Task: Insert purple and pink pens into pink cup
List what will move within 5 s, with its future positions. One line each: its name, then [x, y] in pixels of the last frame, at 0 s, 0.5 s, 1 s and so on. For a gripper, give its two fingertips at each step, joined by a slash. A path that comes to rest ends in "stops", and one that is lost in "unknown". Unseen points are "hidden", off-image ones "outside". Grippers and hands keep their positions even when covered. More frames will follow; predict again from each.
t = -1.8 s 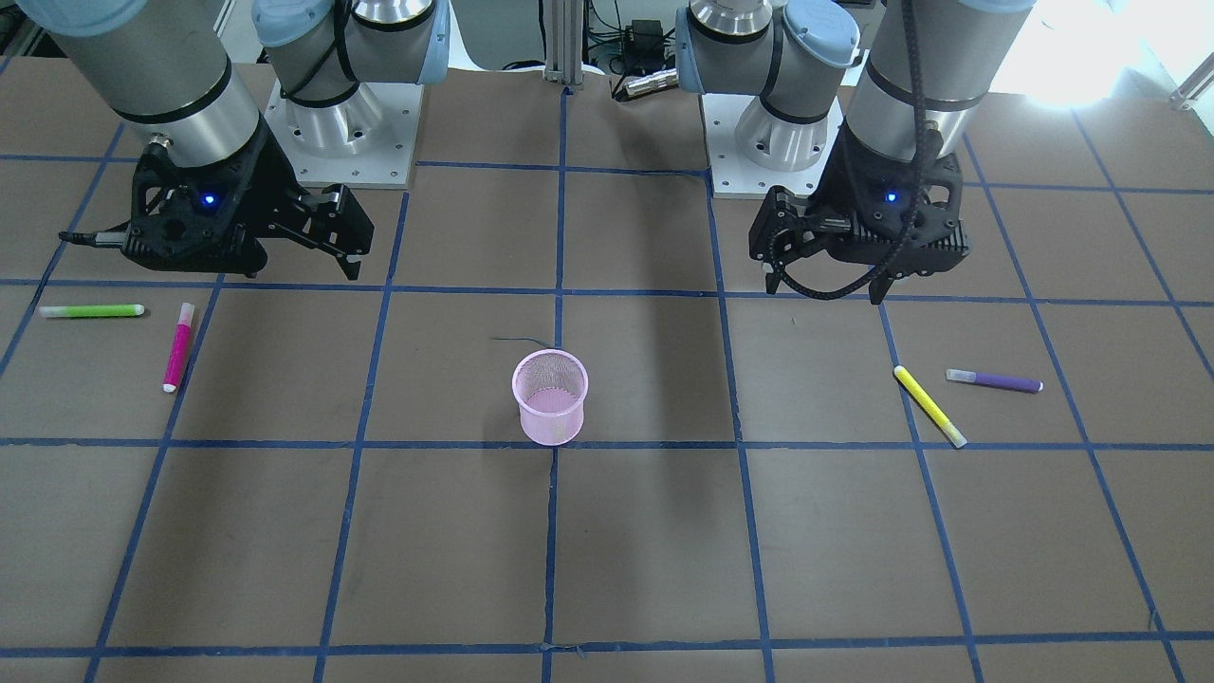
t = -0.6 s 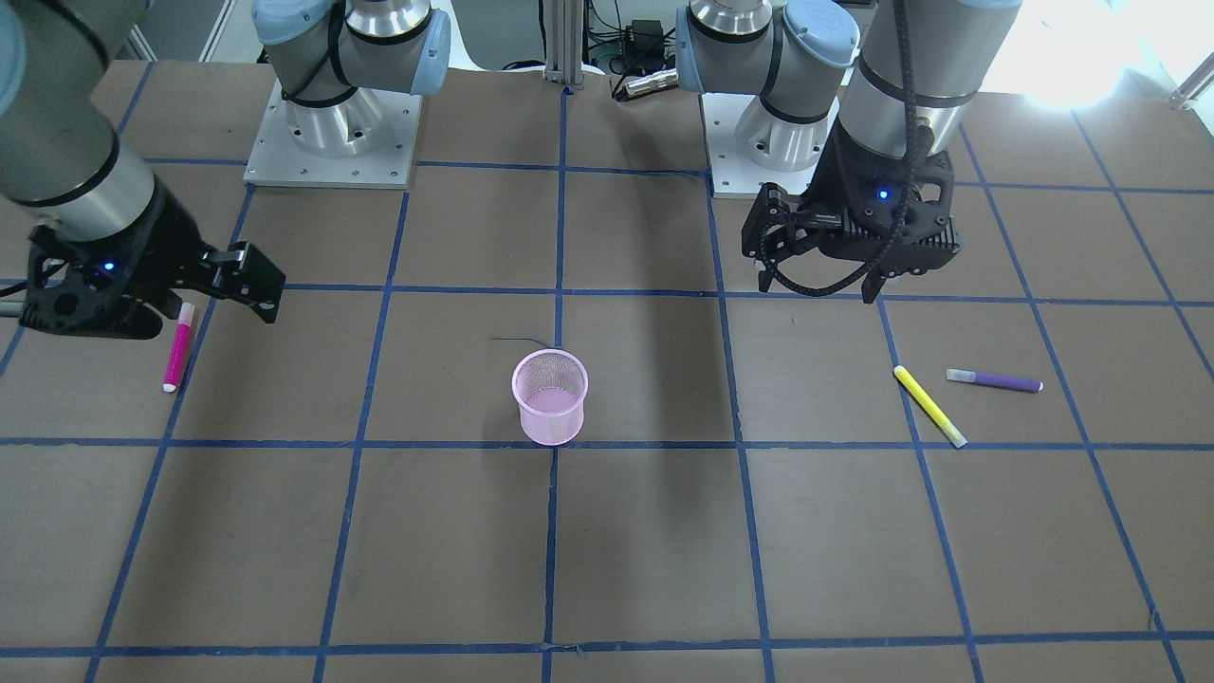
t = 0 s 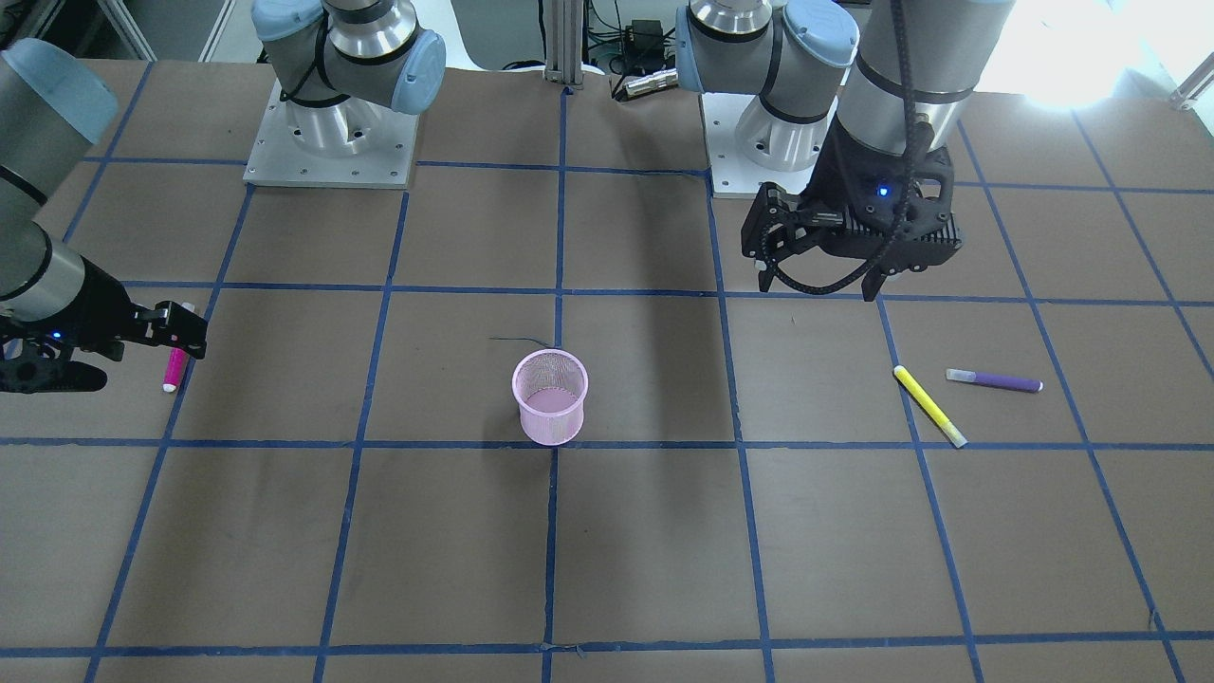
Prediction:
pink pen: [178, 347] [178, 347] [178, 347] [178, 347] [163, 345] [186, 348] [303, 365] [399, 377] [457, 381] [515, 385] [542, 393]
robot's left gripper: [860, 296]/[766, 288] [865, 296]/[771, 288] [930, 296]/[835, 280] [1043, 302]/[953, 273] [1104, 313]/[1030, 270] [1097, 356]/[1044, 299] [1070, 402]/[1036, 342] [1047, 420]/[1020, 367] [1038, 423]/[1010, 371] [1029, 420]/[1004, 369] [1022, 404]/[1002, 358]
robot's right gripper: [200, 351]/[124, 351] [202, 349]/[128, 358] [202, 360]/[133, 370] [192, 365]/[151, 371] [167, 368]/[154, 370] [168, 370]/[155, 372] [263, 393]/[249, 397] [444, 375]/[429, 381] [525, 384]/[511, 389] [543, 397]/[529, 402] [544, 408]/[531, 412]

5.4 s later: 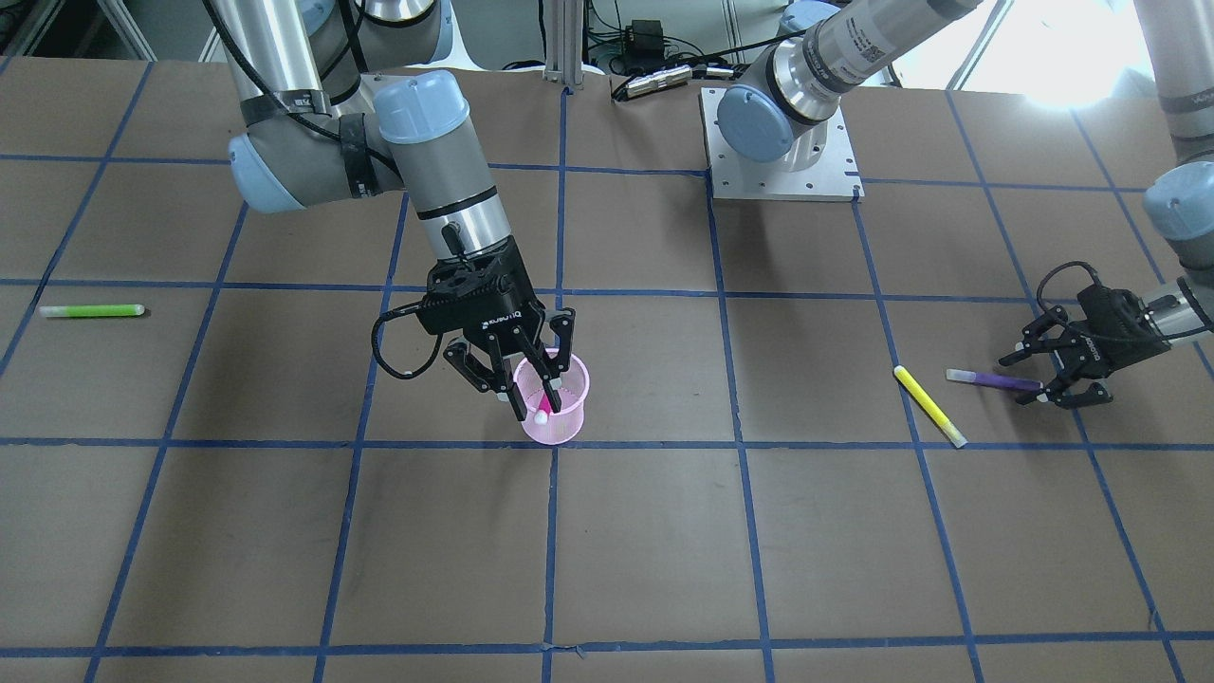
purple pen: [994, 381] [1003, 374] [1012, 366] [964, 356] [861, 344] [759, 332] [686, 337] [613, 343] [571, 354] [563, 373] [563, 393]
robot's left gripper: [1016, 400]/[1001, 365] [1008, 388]/[1005, 381] [1027, 375]/[1025, 369] [1027, 350]/[1023, 344] [939, 327]/[936, 320] [792, 319]/[788, 313] [662, 326]/[660, 321] [601, 331]/[601, 326] [576, 355]/[577, 350] [566, 369]/[567, 363] [578, 381]/[586, 328]
robot's right gripper: [551, 411]/[529, 417] [545, 421]/[469, 431] [468, 449]/[392, 448] [379, 420]/[295, 415] [321, 350]/[231, 341] [316, 331]/[226, 323] [317, 334]/[226, 327] [314, 334]/[224, 327] [282, 338]/[193, 330] stops

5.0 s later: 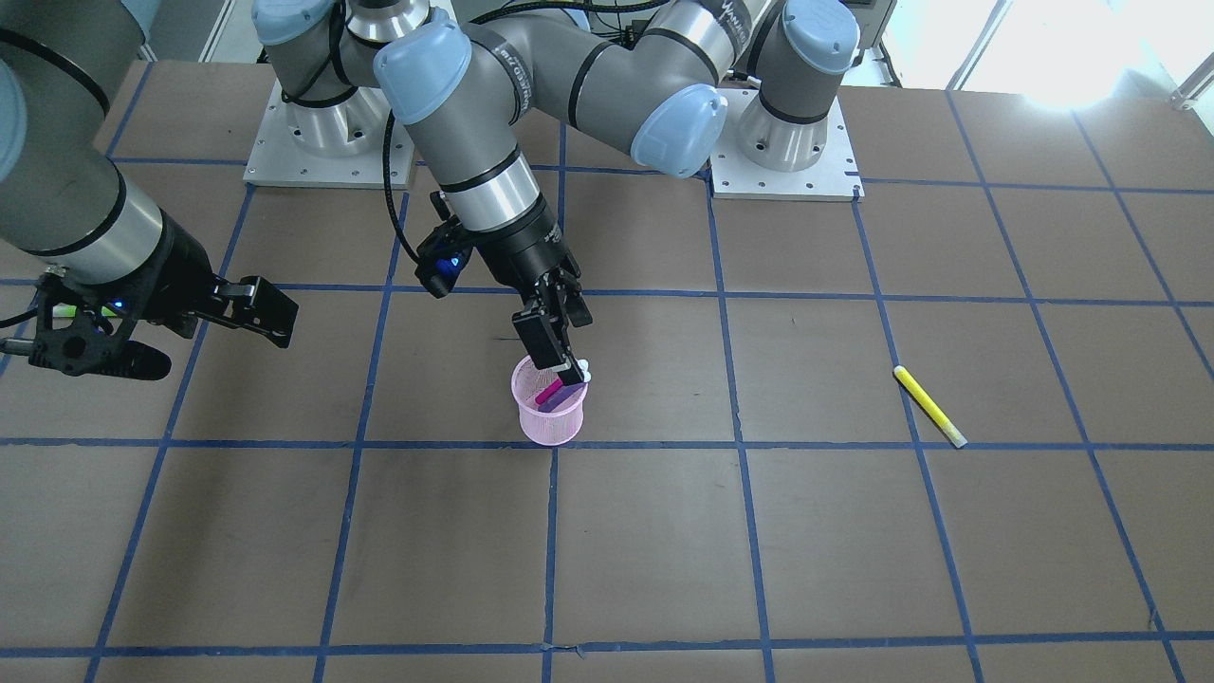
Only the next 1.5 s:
robot's left gripper: [575, 382]/[584, 329] [706, 359]/[683, 308] [867, 330]/[794, 295] [863, 282]/[773, 269]
robot's right gripper: [285, 338]/[198, 329] [286, 339]/[199, 330] [284, 326]/[194, 316] [328, 298]/[234, 290]

